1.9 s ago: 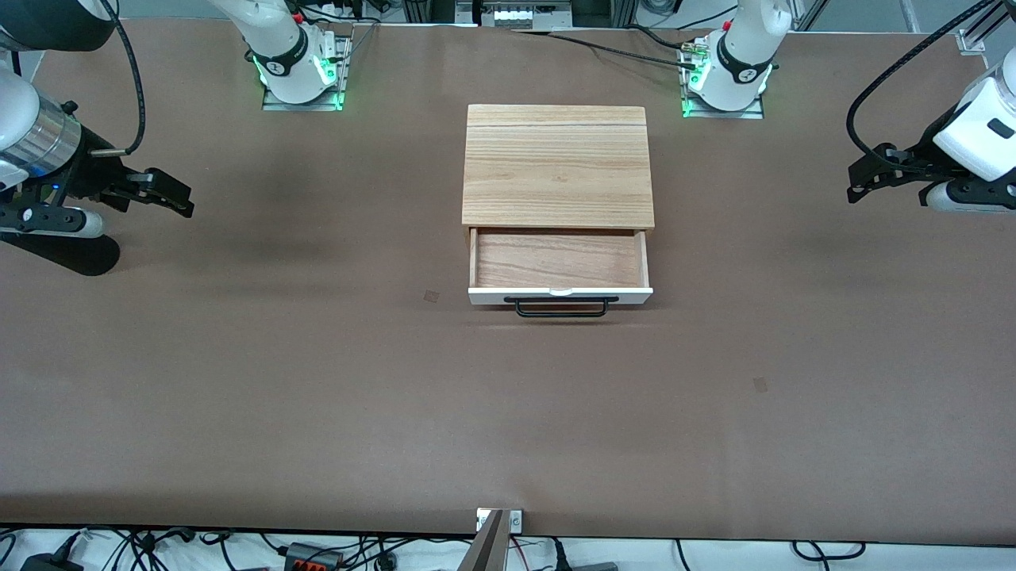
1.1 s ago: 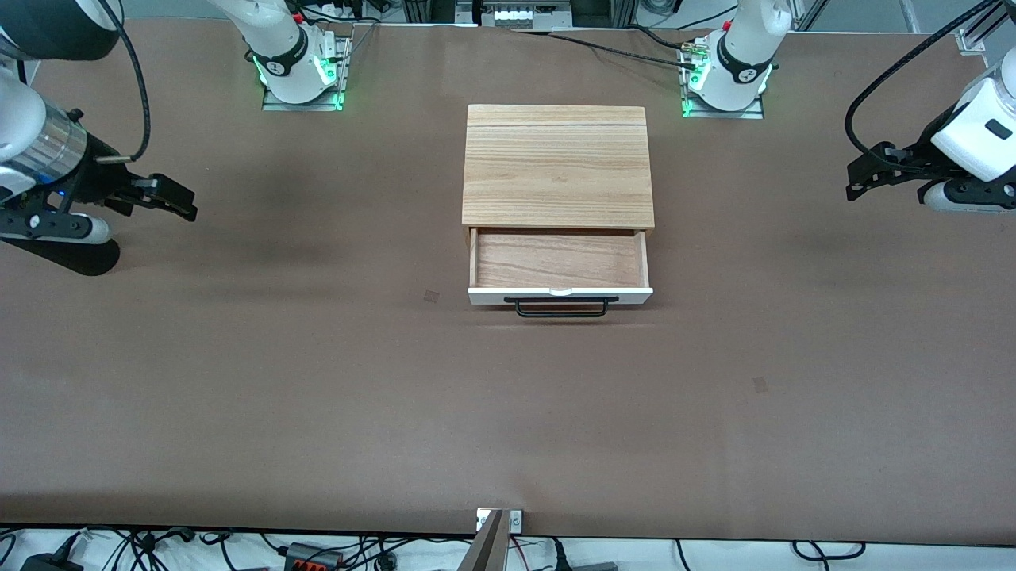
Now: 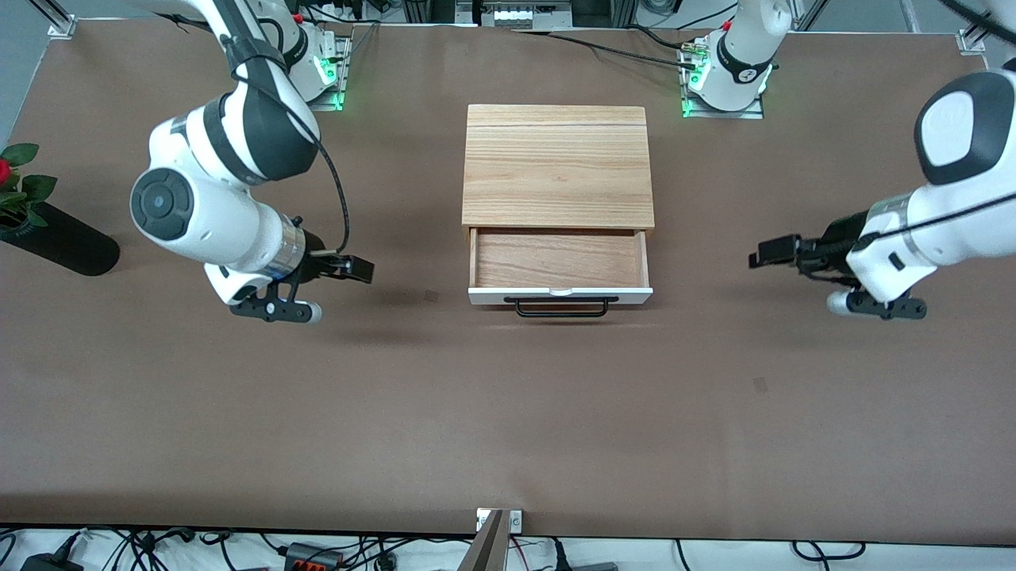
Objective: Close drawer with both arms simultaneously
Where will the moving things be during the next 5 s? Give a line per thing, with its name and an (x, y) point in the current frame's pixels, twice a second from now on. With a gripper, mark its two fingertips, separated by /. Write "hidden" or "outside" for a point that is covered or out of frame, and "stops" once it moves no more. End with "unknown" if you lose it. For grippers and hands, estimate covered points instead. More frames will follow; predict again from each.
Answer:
wooden drawer with white front: (559, 259) (559, 259) (559, 259) (559, 259) (559, 259) (559, 256) (559, 251) (558, 238) (557, 223) (556, 207) (556, 202)
robot's left gripper: (752, 260)/(798, 266) (699, 327)/(735, 332) (638, 343)/(667, 347) (617, 341)/(644, 344) (606, 322)/(632, 326) (605, 312)/(630, 315) (601, 307)/(627, 310) (599, 284)/(623, 287) (595, 275)/(619, 278) (596, 263)/(620, 266) (598, 257)/(621, 259)
robot's right gripper: (319, 273)/(366, 278) (367, 288)/(409, 292) (405, 301)/(447, 303) (421, 321)/(461, 325) (446, 312)/(484, 319) (452, 295)/(492, 301) (450, 287)/(490, 292) (455, 271)/(496, 277) (451, 253)/(492, 257) (451, 238)/(493, 242) (451, 231)/(493, 234)

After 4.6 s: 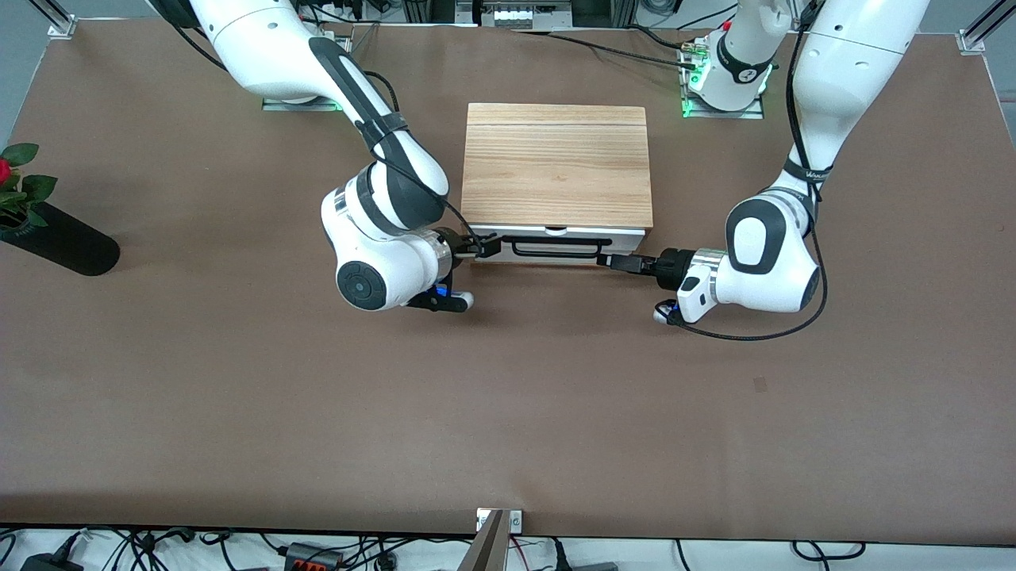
robot's left gripper: (597, 259)/(620, 262) (598, 257)/(622, 259) (598, 256)/(621, 258) (623, 265)/(649, 273) (696, 285)/(733, 300) (795, 264)/(847, 280) (848, 226)/(914, 224) (861, 233)/(925, 229) (851, 215)/(915, 212) (849, 209)/(914, 208) (845, 207)/(908, 208)
robot's right gripper: (451, 234)/(493, 237) (451, 231)/(493, 234) (440, 246)/(482, 249) (411, 283)/(454, 288) (361, 297)/(408, 304) (261, 289)/(315, 302) (138, 281)/(197, 300) (89, 263)/(152, 275) (99, 232)/(161, 237) (108, 194)/(169, 199) (111, 208)/(172, 212)

